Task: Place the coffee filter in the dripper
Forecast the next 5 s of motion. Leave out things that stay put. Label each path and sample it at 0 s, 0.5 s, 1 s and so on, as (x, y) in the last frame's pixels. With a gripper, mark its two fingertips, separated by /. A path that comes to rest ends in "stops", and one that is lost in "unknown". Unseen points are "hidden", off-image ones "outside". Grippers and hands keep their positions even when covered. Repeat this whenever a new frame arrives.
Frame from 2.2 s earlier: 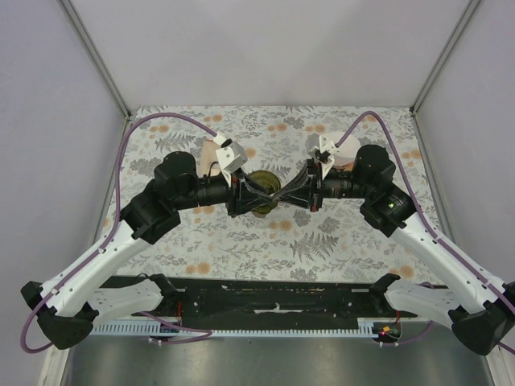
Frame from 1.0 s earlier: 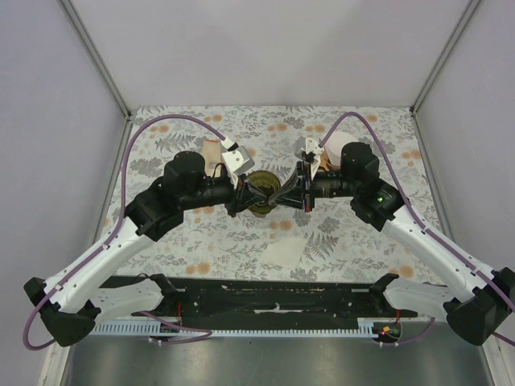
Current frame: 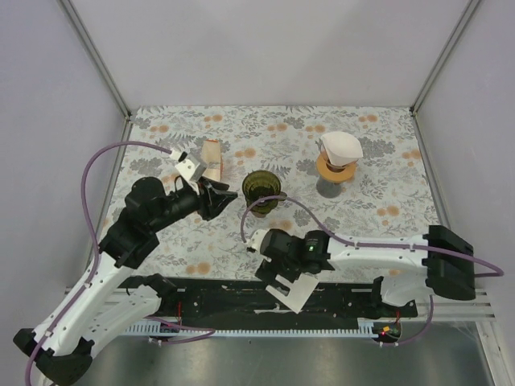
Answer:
white paper coffee filter: (293, 291) (293, 291) (291, 286) (281, 252) (265, 183) (265, 173) (263, 164) (256, 163) (259, 169) (254, 162) (258, 159)
robot's left gripper: (230, 186)/(237, 193) (224, 193)/(231, 200) (225, 193)/(232, 201) (232, 203)/(237, 212) (244, 183)/(249, 202) (254, 175)/(258, 189) (250, 166)/(256, 185) (260, 178)/(260, 178) (245, 164)/(245, 164) (235, 150)/(235, 150) (239, 157)/(239, 157)
robot's right gripper: (278, 286)/(290, 261) (281, 296)/(294, 280) (282, 288)/(282, 288) (268, 249)/(268, 249) (259, 178)/(259, 178) (252, 174)/(252, 174) (257, 170)/(257, 170) (253, 174)/(253, 174) (270, 187)/(282, 161) (271, 185)/(279, 166) (266, 174)/(268, 166)

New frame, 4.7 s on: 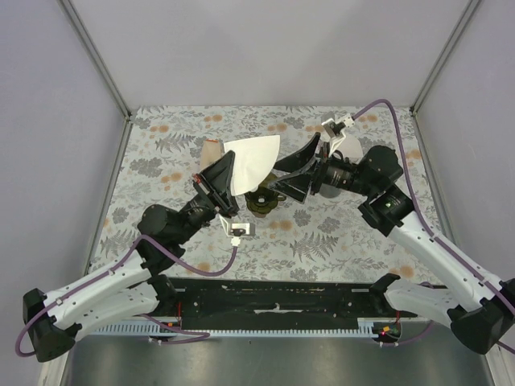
white paper coffee filter: (252, 161) (264, 157) (276, 154) (283, 152) (284, 151) (285, 151) (285, 151) (285, 152) (284, 156) (275, 161) (280, 167)
robot's left gripper: (235, 153)/(235, 153) (242, 165)/(243, 167) (243, 168)/(247, 192) (281, 182)/(282, 197) (273, 173)/(275, 186) (273, 169)/(275, 179) (273, 169)/(275, 177) (273, 167)/(274, 168) (276, 176)/(276, 176) (265, 165)/(265, 165) (270, 178)/(270, 178)
robot's right gripper: (268, 182)/(274, 164) (264, 168)/(264, 168) (286, 161)/(286, 161) (291, 160)/(291, 160) (291, 160)/(291, 160) (291, 159)/(291, 159) (291, 158)/(291, 158) (291, 158)/(291, 158) (287, 159)/(287, 159) (283, 177)/(287, 170) (274, 178)/(276, 173)

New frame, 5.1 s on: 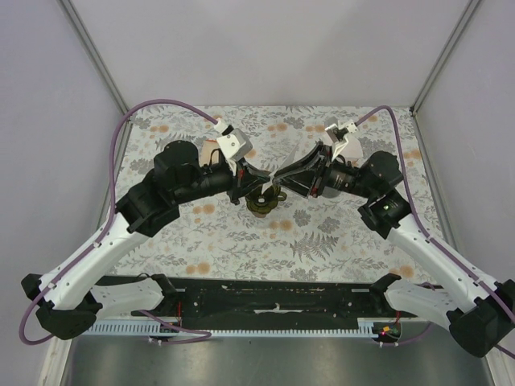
white paper coffee filter: (281, 167) (281, 169) (279, 170) (276, 171) (275, 171) (273, 174) (271, 177) (270, 179) (270, 180) (267, 176) (264, 175)
robot's left gripper: (270, 178)/(270, 178) (271, 179)/(271, 179) (271, 178)/(271, 178) (269, 176)/(269, 176) (269, 179)/(269, 179) (268, 179)/(268, 179) (261, 188)/(261, 188) (258, 192)/(258, 192) (259, 194)/(259, 194) (260, 193)/(260, 193) (258, 190)/(260, 193)
robot's right gripper: (274, 178)/(275, 173) (272, 176)/(272, 176) (273, 176)/(273, 176) (273, 176)/(273, 176) (270, 180)/(271, 176) (270, 178)/(270, 178) (269, 185)/(269, 185) (267, 190)/(268, 188) (262, 192)/(264, 188) stops

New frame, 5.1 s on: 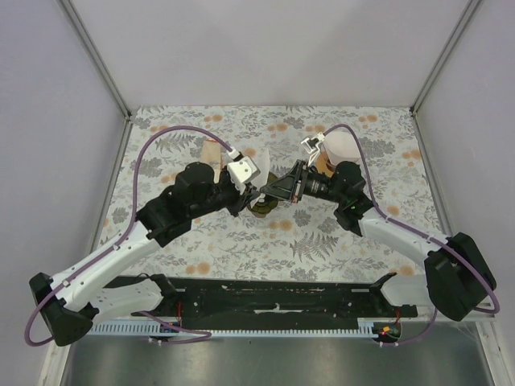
robot's left gripper: (257, 189)/(260, 193) (258, 189)/(261, 194) (258, 193)/(259, 195) (259, 193)/(259, 193) (259, 192)/(259, 192) (259, 192)/(259, 192) (259, 193)/(259, 193) (257, 191)/(261, 196) (255, 183)/(262, 192) (258, 181)/(266, 191) (258, 179)/(260, 181)

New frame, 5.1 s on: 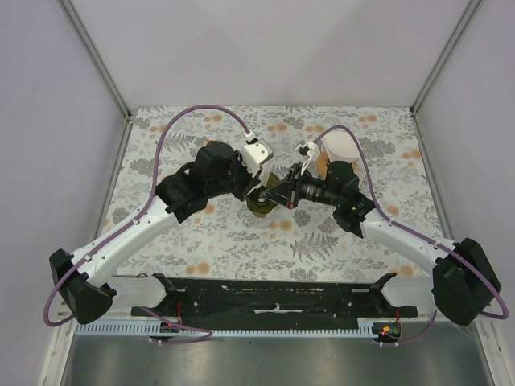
white paper coffee filter: (264, 175) (269, 175) (269, 177) (269, 176) (268, 175) (267, 175) (268, 175) (268, 175) (268, 177) (272, 175) (277, 172)
robot's right gripper: (261, 194)/(261, 194) (259, 194)/(263, 190) (258, 191)/(260, 189) (258, 189)/(258, 189) (257, 190)/(257, 190) (257, 190)/(257, 190) (257, 190)/(257, 190) (258, 192)/(258, 192) (259, 194)/(259, 194) (258, 188)/(263, 183) (266, 187)/(275, 181)

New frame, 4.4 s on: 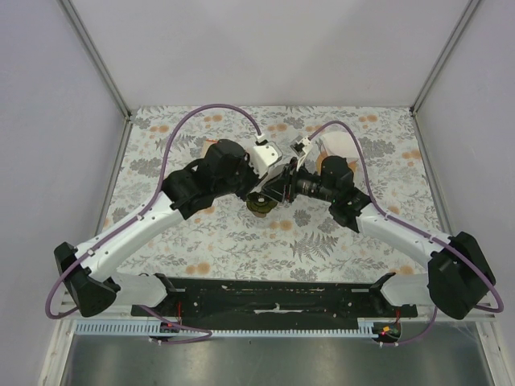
white paper coffee filter: (271, 175) (276, 173) (280, 170) (281, 164) (278, 157) (273, 154) (274, 154) (274, 153) (275, 152) (279, 148) (285, 149)
robot's left gripper: (260, 180)/(260, 180) (260, 179)/(260, 179) (263, 180)/(263, 180) (266, 174)/(266, 174) (258, 154)/(263, 162) (260, 153)/(271, 175) (265, 153)/(277, 180) (262, 148)/(272, 169) (264, 150)/(272, 170) (265, 148)/(270, 161) (264, 143)/(264, 143)
robot's right gripper: (259, 189)/(262, 186) (264, 190)/(272, 182) (270, 176)/(277, 175) (268, 172)/(268, 172) (267, 165)/(267, 165) (265, 160)/(265, 160) (265, 160)/(265, 160) (265, 160)/(265, 160) (266, 159)/(266, 159) (268, 156)/(268, 156) (272, 153)/(272, 153)

